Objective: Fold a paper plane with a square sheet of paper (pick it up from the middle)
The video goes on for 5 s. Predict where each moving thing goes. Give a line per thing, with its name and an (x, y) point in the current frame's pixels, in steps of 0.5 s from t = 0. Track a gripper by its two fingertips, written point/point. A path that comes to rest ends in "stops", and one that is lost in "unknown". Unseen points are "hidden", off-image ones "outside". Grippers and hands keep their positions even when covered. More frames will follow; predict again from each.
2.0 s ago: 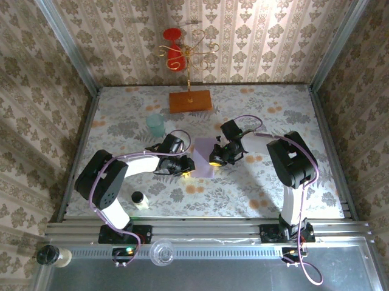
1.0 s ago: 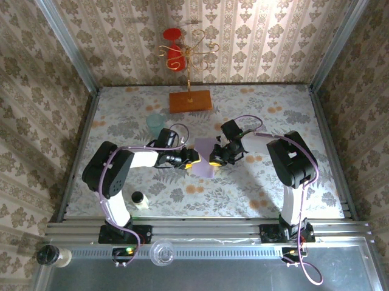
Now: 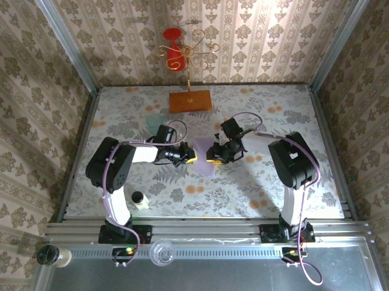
robot's left gripper: (196, 158)/(197, 157) (198, 155)/(198, 155) (199, 153)/(199, 153) (200, 154)/(200, 153) (200, 154)/(200, 154) (200, 154)/(200, 154) (188, 151)/(193, 147) (200, 151)/(202, 149) (200, 153)/(202, 152) stops
robot's right gripper: (208, 159)/(214, 161) (211, 149)/(226, 148) (203, 166)/(215, 155) (201, 170)/(210, 158) (206, 165)/(212, 158) (205, 165)/(207, 163) (203, 170)/(203, 170) (204, 177)/(204, 177) (205, 173)/(206, 173) (211, 168)/(211, 168) (210, 167)/(210, 166)

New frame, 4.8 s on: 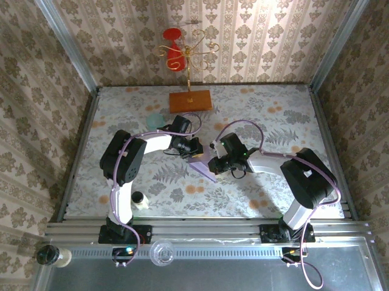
robot's left gripper: (202, 154)/(203, 153) (202, 154)/(203, 153) (202, 153)/(203, 153) (202, 154)/(202, 154) (202, 154)/(202, 154) (202, 154)/(202, 154) (202, 154)/(202, 154) (202, 154)/(203, 154) (198, 151)/(200, 150) (200, 162)/(202, 160) (201, 165)/(203, 164)

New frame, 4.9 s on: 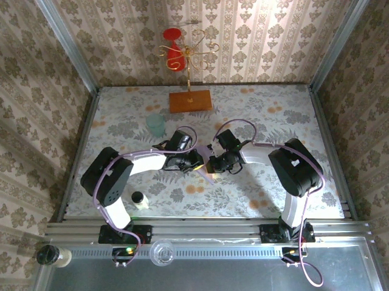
robot's right gripper: (209, 170)/(209, 170) (209, 170)/(209, 170) (208, 171)/(209, 171) (208, 171)/(209, 171) (210, 166)/(214, 166) (209, 172)/(210, 172) (206, 176)/(206, 176) (206, 175)/(207, 175) (208, 175)/(208, 175) (209, 176)/(209, 176) (214, 181)/(215, 181)

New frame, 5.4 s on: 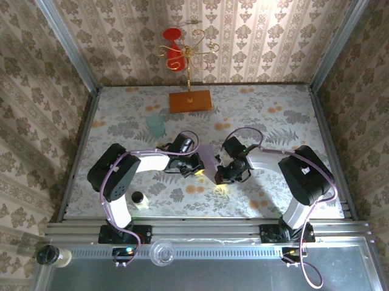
robot's left gripper: (203, 169)/(203, 169) (203, 169)/(204, 169) (203, 169)/(204, 169) (204, 165)/(204, 165) (205, 168)/(206, 168) (200, 163)/(201, 163) (190, 158)/(191, 158) (184, 154)/(187, 152) (188, 160)/(193, 156) (191, 163)/(195, 160) (195, 162)/(197, 159)
robot's right gripper: (217, 183)/(218, 183) (215, 174)/(221, 174) (212, 172)/(212, 172) (211, 175)/(212, 175) (212, 175)/(212, 175) (212, 175)/(213, 175) (212, 174)/(212, 174) (206, 163)/(209, 164) (210, 164)/(213, 166) stops

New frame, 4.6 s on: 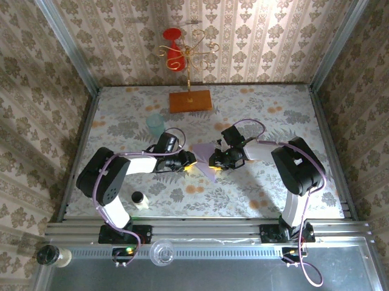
robot's left gripper: (192, 164)/(196, 161) (195, 162)/(198, 159) (197, 159)/(199, 157) (198, 161)/(200, 159) (196, 160)/(196, 160) (198, 156)/(198, 156) (199, 155)/(199, 155) (199, 155)/(199, 155) (199, 155)/(199, 155) (193, 154)/(197, 150) (187, 152)/(192, 147)
robot's right gripper: (211, 165)/(214, 166) (210, 165)/(213, 166) (210, 165)/(213, 166) (210, 165)/(213, 166) (210, 159)/(217, 160) (215, 161)/(223, 158) (207, 168)/(214, 163) stops

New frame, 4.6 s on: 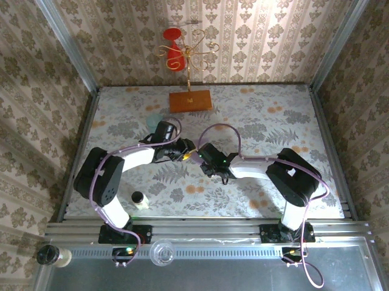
robot's left gripper: (191, 153)/(195, 149) (187, 153)/(192, 148) (185, 154)/(190, 149) (187, 155)/(192, 150) (195, 157)/(200, 152) (201, 155)/(203, 153) (205, 155)/(206, 154) stops
robot's right gripper: (208, 164)/(212, 161) (209, 164)/(211, 162) (209, 165)/(210, 164) (209, 166)/(210, 166) (208, 168)/(209, 167) (208, 167)/(209, 167) (208, 167)/(209, 167) (208, 169)/(211, 169) (212, 172)/(215, 173) stops

